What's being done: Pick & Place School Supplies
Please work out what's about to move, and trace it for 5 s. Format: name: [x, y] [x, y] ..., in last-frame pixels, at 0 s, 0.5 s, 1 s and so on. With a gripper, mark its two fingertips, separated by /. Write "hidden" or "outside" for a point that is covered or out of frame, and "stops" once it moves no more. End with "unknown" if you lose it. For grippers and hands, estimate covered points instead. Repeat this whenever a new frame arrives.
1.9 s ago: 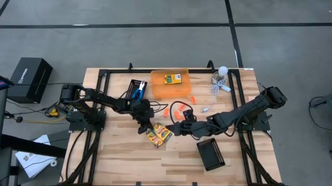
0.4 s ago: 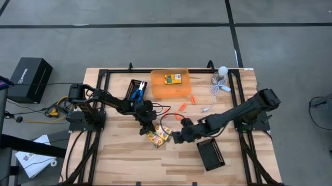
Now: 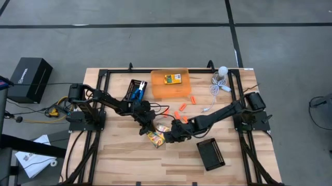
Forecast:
yellow crayon box: [163, 132] [163, 132] [163, 132] [164, 132] [163, 132] [162, 130] [161, 128] [160, 126] [163, 117] [172, 95] [179, 78]
robot's left gripper: [154, 131]/[154, 131] [154, 131]/[154, 131] [154, 131]/[154, 131] [155, 131]/[155, 131] [155, 131]/[155, 131] [155, 131]/[155, 131] [155, 130]/[155, 130] [156, 131]/[156, 131] [161, 122]/[161, 123] [153, 93]/[153, 95] [153, 88]/[152, 90]
robot's right gripper: [166, 142]/[171, 141] [171, 139]/[177, 138] [170, 133]/[174, 133] [168, 129]/[172, 130] [171, 134]/[175, 134] [169, 130]/[172, 131] [166, 126]/[169, 126] [162, 125]/[163, 125] [162, 119]/[162, 119] [173, 92]/[173, 92] [184, 74]/[184, 74]

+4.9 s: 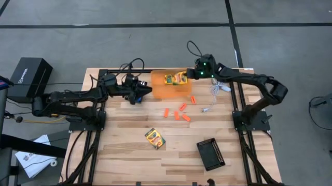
yellow crayon box: [179, 78] [176, 81] [173, 87] stops
yellow crayon box: [155, 139] [155, 139] [155, 139] [155, 139] [155, 139] [155, 139] [156, 140] [157, 142] [158, 145] [160, 148] [160, 148]
robot's left gripper: [152, 89]/[152, 90] [153, 86]/[153, 87] [152, 97]/[153, 98] [149, 128]/[150, 129] [148, 136]/[148, 136] [150, 140]/[150, 140] [151, 140]/[151, 140] [152, 145]/[152, 145] [150, 149]/[150, 149] [153, 156]/[153, 156] [159, 137]/[159, 137]
robot's right gripper: [184, 75]/[184, 75] [177, 69]/[180, 70] [175, 64]/[175, 63] [177, 75]/[177, 73] [170, 79]/[172, 78] [170, 81]/[171, 79] [170, 82]/[171, 80] [171, 83]/[172, 81] [171, 82]/[172, 80] [171, 83]/[173, 81] [171, 78]/[172, 76]

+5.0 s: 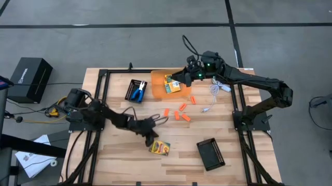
robot's left gripper: [159, 137]/[159, 137] [158, 141]/[158, 141] [158, 143]/[158, 143] [158, 143]/[158, 143] [160, 138]/[160, 138] [160, 138]/[160, 138] [173, 142]/[173, 142] [172, 124]/[172, 124] [142, 104]/[142, 104] [140, 107]/[140, 107] [141, 110]/[141, 110]
robot's right gripper: [171, 78]/[172, 76] [171, 78]/[172, 76] [171, 78]/[172, 76] [171, 78]/[172, 76] [171, 78]/[172, 77] [171, 79]/[172, 77] [172, 81]/[172, 79] [175, 87]/[176, 85] [178, 121]/[178, 121] [169, 142]/[169, 142] [166, 140]/[166, 140]

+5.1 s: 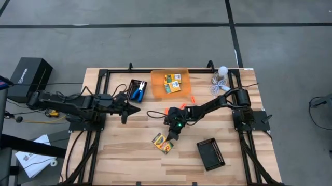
yellow crayon box: [163, 144] [162, 145] [161, 146] [160, 147] [161, 147] [160, 144] [164, 136] stops
robot's left gripper: [140, 110]/[140, 110] [140, 110]/[140, 110] [140, 110]/[140, 110] [140, 111]/[140, 111] [140, 111]/[140, 111] [140, 113]/[140, 113] [139, 113]/[139, 113] [139, 113]/[139, 113] [139, 120]/[139, 120] [148, 124]/[149, 126] [153, 131]/[155, 132]
robot's right gripper: [166, 141]/[166, 141] [167, 140]/[167, 140] [167, 140]/[167, 140] [163, 143]/[163, 143] [166, 144]/[166, 144] [165, 137]/[165, 137] [166, 130]/[166, 130] [165, 125]/[165, 125] [162, 110]/[163, 110] [167, 96]/[168, 94] [176, 94]/[176, 90]

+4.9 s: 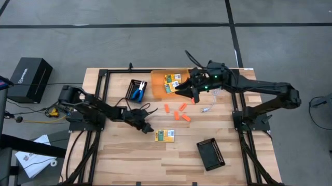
robot's left gripper: [152, 130]/[154, 132] [158, 134]/[160, 136] [155, 132]/[157, 133] [153, 134]/[155, 135] [157, 135]/[160, 136] [163, 135]/[166, 136] [163, 122]/[165, 124] [162, 133]/[162, 136] [162, 135]/[162, 138] [164, 125]/[164, 128] [162, 133]/[162, 136]

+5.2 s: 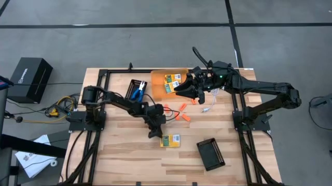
yellow crayon box: [170, 141] [171, 142] [180, 113] [174, 86] [172, 82] [172, 85] stops
robot's left gripper: [161, 137]/[161, 139] [164, 137]/[164, 137] [172, 114]/[172, 114] [170, 87]/[170, 87] [167, 85]/[167, 85] [169, 78]/[170, 79] [165, 91]/[165, 92] [171, 99]/[171, 99] [170, 93]/[170, 93] stops
robot's right gripper: [176, 93]/[175, 90] [176, 89]/[175, 85] [178, 79]/[177, 76] [178, 79]/[177, 75] [178, 79]/[177, 75] [178, 77]/[177, 73] [177, 74]/[176, 70] [178, 70]/[178, 66] stops

